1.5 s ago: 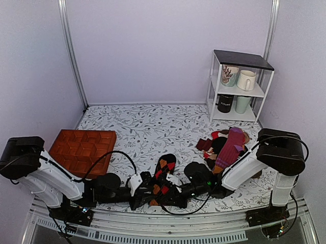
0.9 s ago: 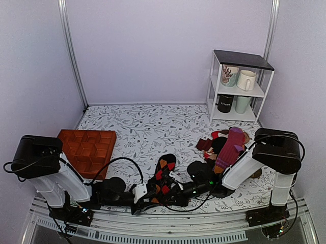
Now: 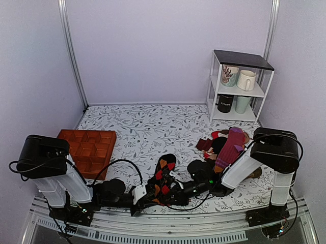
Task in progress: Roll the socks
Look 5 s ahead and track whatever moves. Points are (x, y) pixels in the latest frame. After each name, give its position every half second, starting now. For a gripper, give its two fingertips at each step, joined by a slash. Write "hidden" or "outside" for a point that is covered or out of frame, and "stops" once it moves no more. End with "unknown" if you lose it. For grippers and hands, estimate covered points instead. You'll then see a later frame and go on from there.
robot's left gripper: (157, 202)/(157, 203) (162, 203)/(162, 204) (164, 204)/(164, 205) (163, 204)/(164, 205) (163, 203)/(164, 206) (153, 193)/(155, 200) (155, 195)/(157, 204) (158, 199)/(159, 203) (160, 200)/(160, 201) stops
robot's right gripper: (163, 202)/(164, 201) (167, 201)/(170, 196) (174, 203)/(175, 193) (170, 206)/(171, 196) (170, 203)/(170, 200) (169, 203)/(169, 201) (166, 203)/(166, 202) (166, 203)/(166, 202) (168, 203)/(171, 198) (173, 204)/(174, 193) (168, 206)/(169, 197)

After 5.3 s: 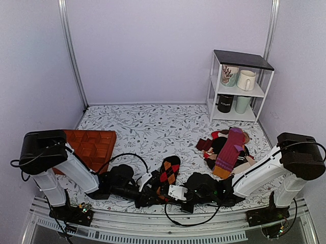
robot's left gripper: (160, 200)/(161, 201) (151, 182)/(154, 190) (153, 187)/(155, 198) (160, 192)/(160, 204) (160, 195)/(161, 205) (155, 190)/(157, 202) (157, 195)/(159, 203) (158, 196)/(160, 205) (160, 191)/(162, 205) (160, 197)/(161, 206) (159, 194)/(160, 205)

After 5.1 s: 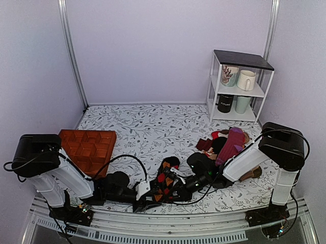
robot's left gripper: (160, 195)/(161, 205) (161, 199)/(162, 200) (162, 200)/(162, 201) (161, 202)/(161, 202) (161, 202)/(161, 203) (161, 201)/(161, 203) (155, 188)/(157, 195) (155, 194)/(157, 202) (159, 198)/(160, 201) (162, 198)/(162, 199) (162, 200)/(163, 200)
robot's right gripper: (168, 201)/(168, 200) (168, 201)/(168, 200) (172, 196)/(175, 191) (171, 200)/(172, 191) (169, 203)/(169, 194) (167, 202)/(167, 200) (169, 201)/(169, 199) (169, 200)/(169, 200) (169, 201)/(170, 200) (172, 199)/(174, 195) (173, 202)/(173, 191)

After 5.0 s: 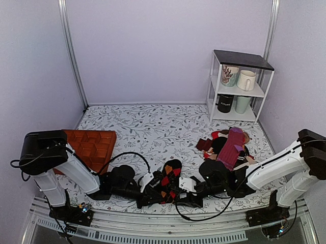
robot's left gripper: (162, 200)/(163, 200) (162, 201)/(163, 201) (153, 197)/(155, 201) (151, 188)/(154, 202) (153, 188)/(156, 202) (156, 197)/(157, 200) (155, 187)/(160, 209) (159, 193)/(161, 204) (159, 193)/(161, 204) (158, 195)/(159, 201) (158, 198)/(159, 199)
robot's right gripper: (173, 202)/(174, 191) (170, 204)/(170, 195) (165, 200)/(165, 199) (162, 197)/(162, 196) stops

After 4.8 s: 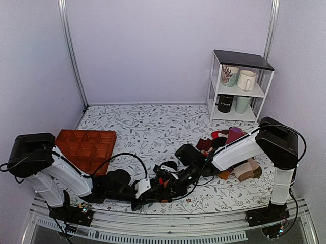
black, red and orange argyle socks: (164, 184) (165, 184) (166, 185) (167, 185) (167, 186) (168, 187) (168, 188) (167, 188) (168, 187) (170, 186) (174, 188)
robot's left gripper: (158, 198)/(159, 199) (159, 199)/(159, 200) (161, 201)/(161, 203) (161, 201)/(161, 202) (157, 193)/(158, 197) (159, 193)/(160, 200) (161, 196)/(162, 202) (156, 196)/(158, 206) (160, 199)/(160, 201) (160, 199)/(161, 201) (167, 200)/(168, 202)
robot's right gripper: (164, 199)/(164, 198) (175, 198)/(176, 190) (167, 200)/(167, 190) (168, 204)/(168, 197) (166, 200)/(167, 198) (166, 201)/(166, 200) (167, 201)/(167, 200) (166, 201)/(167, 199) (167, 201)/(167, 199) (179, 196)/(181, 190) (174, 204)/(175, 194)

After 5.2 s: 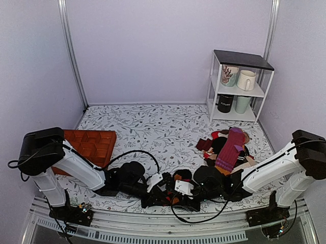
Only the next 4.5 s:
robot's left gripper: (167, 200)/(167, 202) (167, 200)/(167, 202) (166, 200)/(167, 201) (166, 200)/(167, 201) (166, 200)/(167, 201) (166, 200)/(167, 201) (166, 200)/(167, 201) (166, 200)/(167, 201) (166, 199)/(167, 201) (164, 191)/(165, 196)
robot's right gripper: (172, 206)/(173, 196) (170, 205)/(172, 197) (179, 205)/(181, 192) (176, 207)/(177, 195) (172, 208)/(173, 197) (175, 206)/(178, 195) (173, 207)/(175, 197) (173, 205)/(175, 199) (171, 205)/(174, 199) (170, 203)/(171, 201)

